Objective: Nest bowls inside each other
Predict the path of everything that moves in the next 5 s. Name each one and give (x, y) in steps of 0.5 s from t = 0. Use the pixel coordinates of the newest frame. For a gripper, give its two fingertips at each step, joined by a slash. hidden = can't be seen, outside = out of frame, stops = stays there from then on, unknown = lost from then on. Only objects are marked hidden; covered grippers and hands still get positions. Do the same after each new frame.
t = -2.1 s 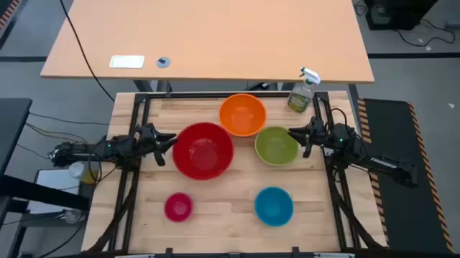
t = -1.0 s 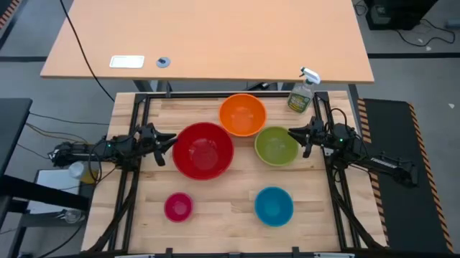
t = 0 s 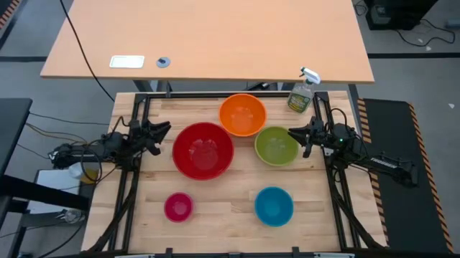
orange bowl: (242, 115) (242, 115) (242, 115) (242, 115) (242, 115) (242, 115) (244, 115) (244, 115) (229, 123) (214, 131) (210, 139)
green bowl: (277, 146) (277, 146) (277, 146) (277, 146) (277, 146) (277, 146) (277, 146) (286, 150) stops
robot's left gripper: (169, 123)/(170, 126) (162, 117)/(162, 119) (156, 113)/(155, 114) (155, 109)/(155, 109) (173, 119)/(175, 120) (174, 109)/(180, 111) (175, 108)/(181, 110) (177, 103)/(183, 104) (178, 99)/(182, 99) (178, 85)/(181, 87) (181, 88)/(183, 90)
robot's right gripper: (288, 132)/(289, 130) (298, 115)/(298, 113) (301, 113)/(300, 112) (282, 108)/(283, 107) (267, 102)/(269, 101) (260, 111)/(269, 107) (260, 115)/(264, 113) (258, 106)/(259, 105) (244, 88)/(244, 88) (220, 110)/(221, 110) (215, 126)/(216, 125)

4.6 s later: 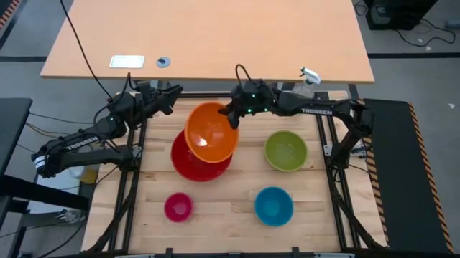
orange bowl: (211, 133) (210, 141) (208, 148) stops
green bowl: (286, 150) (286, 150) (286, 150) (286, 150) (286, 150) (286, 150) (270, 147) (244, 137) (215, 139) (211, 149) (211, 150)
robot's left gripper: (179, 86)/(181, 88) (182, 90)/(184, 92) (183, 92)/(185, 95) (185, 97)/(188, 99) (188, 98)/(191, 101) (187, 106)/(191, 110) (184, 111)/(188, 115) (165, 99)/(169, 104) (165, 99)/(169, 104) (168, 104)/(172, 109) (171, 106)/(175, 112)
robot's right gripper: (218, 111)/(219, 110) (215, 127)/(216, 126) (216, 128)/(220, 124) (251, 130)/(255, 123) (277, 133)/(279, 125) (282, 138)/(282, 134) (276, 130)/(276, 129) (255, 124)/(255, 123) (218, 128)/(218, 127) (221, 131)/(225, 125) (269, 167)/(270, 159)

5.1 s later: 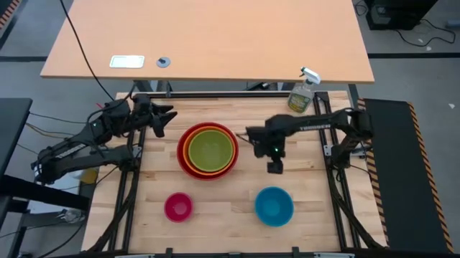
blue bowl: (274, 206) (274, 206) (279, 209) (267, 185) (228, 153) (213, 146) stops
small pink bowl: (178, 207) (178, 207) (178, 207) (178, 207) (178, 207) (178, 207) (178, 207) (178, 207) (184, 203) (185, 173) (184, 148)
robot's left gripper: (173, 107)/(176, 112) (174, 108)/(177, 113) (174, 108)/(177, 113) (174, 104)/(177, 109) (178, 124)/(181, 131) (170, 170)/(172, 176) (170, 192)/(175, 194) (171, 195)/(175, 199) (182, 200)/(182, 200) (192, 170)/(192, 170) (176, 135)/(176, 136)
robot's right gripper: (274, 173)/(275, 165) (276, 194)/(276, 185) (281, 194)/(281, 193) (273, 175)/(273, 175) (234, 139)/(234, 139) (215, 133)/(216, 130) (225, 109)/(227, 103) (232, 97)/(235, 91) (233, 96)/(235, 91) (232, 108)/(233, 102) (215, 129)/(215, 123)

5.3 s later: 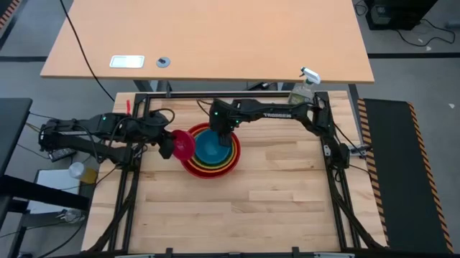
small pink bowl: (182, 145) (185, 146) (209, 147) (216, 153) stops
robot's left gripper: (175, 135)/(176, 136) (179, 136)/(179, 136) (204, 139)/(204, 139) (205, 142)/(210, 147) (196, 121)/(200, 126) (180, 109)/(183, 112) (166, 102)/(169, 105) (170, 109)/(172, 112) (165, 114)/(166, 116) (165, 116)/(166, 118) (176, 128)/(177, 130)
robot's right gripper: (218, 135)/(218, 129) (220, 128)/(221, 122) (236, 100)/(238, 94) (240, 98)/(243, 92) (244, 97)/(247, 93) (263, 104)/(265, 101) (294, 98)/(295, 96) (297, 108)/(298, 108) (305, 108)/(306, 108) (299, 111)/(299, 111) (298, 112)/(298, 112)

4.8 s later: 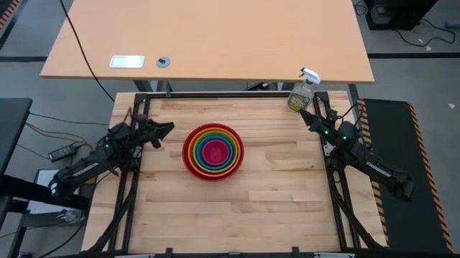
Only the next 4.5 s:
robot's right gripper: (300, 109)/(301, 109) (294, 117)/(296, 115) (293, 119)/(296, 115) (290, 125)/(292, 120) stops

